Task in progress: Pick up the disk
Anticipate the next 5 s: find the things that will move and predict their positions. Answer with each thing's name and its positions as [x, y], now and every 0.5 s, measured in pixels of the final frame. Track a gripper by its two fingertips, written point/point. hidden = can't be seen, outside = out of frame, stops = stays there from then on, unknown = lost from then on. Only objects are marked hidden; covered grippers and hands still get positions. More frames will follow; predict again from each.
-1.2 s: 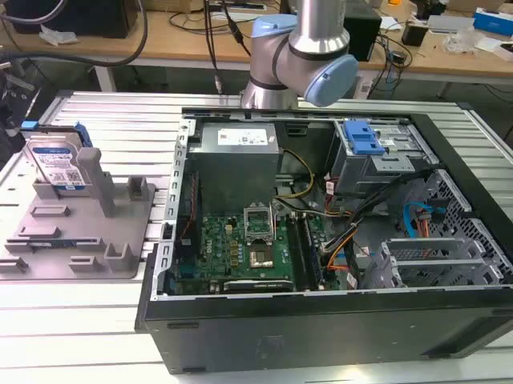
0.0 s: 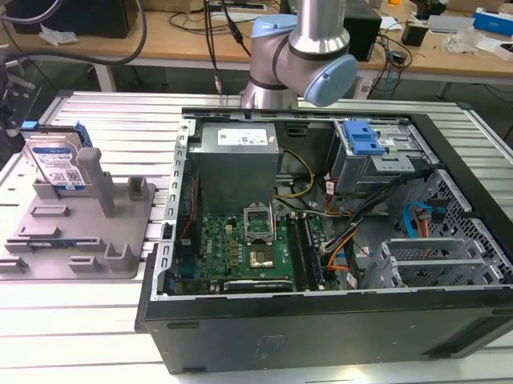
black two-finger gripper: [22, 146]/[0, 146] [24, 147]/[0, 148] [26, 148]/[0, 150] [29, 149]/[0, 151] [31, 149]/[0, 153] [34, 147]/[0, 154] [32, 147]/[0, 158] [31, 146]/[0, 161] [30, 145]/[1, 163] [30, 144]/[4, 164] [30, 144]/[7, 165]

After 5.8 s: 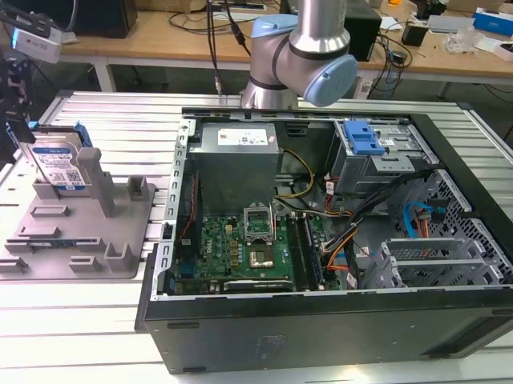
black two-finger gripper: [32, 142]/[11, 163] [34, 140]/[14, 160] [36, 137]/[18, 157] [39, 132]/[23, 151] [44, 125]/[29, 143] [44, 117]/[30, 134] [35, 114]/[22, 130] [34, 116]/[20, 131] [34, 118]/[20, 132] [36, 120]/[22, 134] [37, 122]/[24, 137]

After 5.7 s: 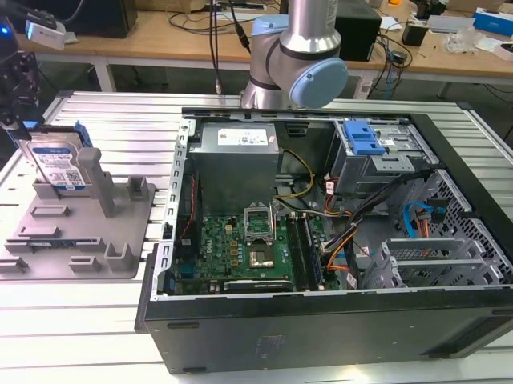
black two-finger gripper: [40, 125]/[27, 140] [41, 127]/[28, 142] [42, 128]/[30, 144] [43, 130]/[31, 145] [44, 132]/[32, 147] [45, 133]/[33, 149] [45, 134]/[33, 150] [44, 136]/[34, 150] [44, 137]/[35, 151] stops

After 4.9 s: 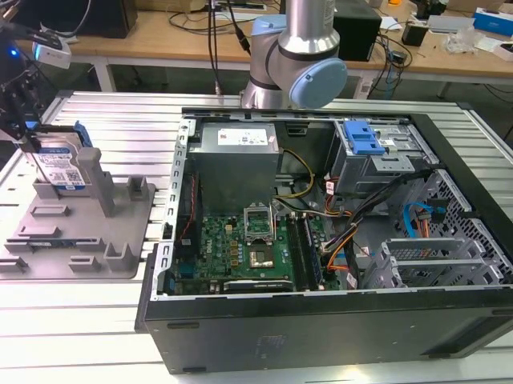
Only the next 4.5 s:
hard disk in blue caddy: [59, 160] [59, 160] [59, 160] [59, 158] [55, 152] [49, 140] [42, 126] [32, 106] [22, 86] [12, 66]
black two-finger gripper: [43, 139]/[36, 152] [42, 141]/[36, 152] [41, 143]/[36, 152] [40, 142]/[35, 150] [36, 134]/[31, 143] [29, 121]/[24, 129] [19, 103]/[14, 111] [13, 78]/[10, 86] [7, 53]/[5, 60] [1, 27]/[1, 35]

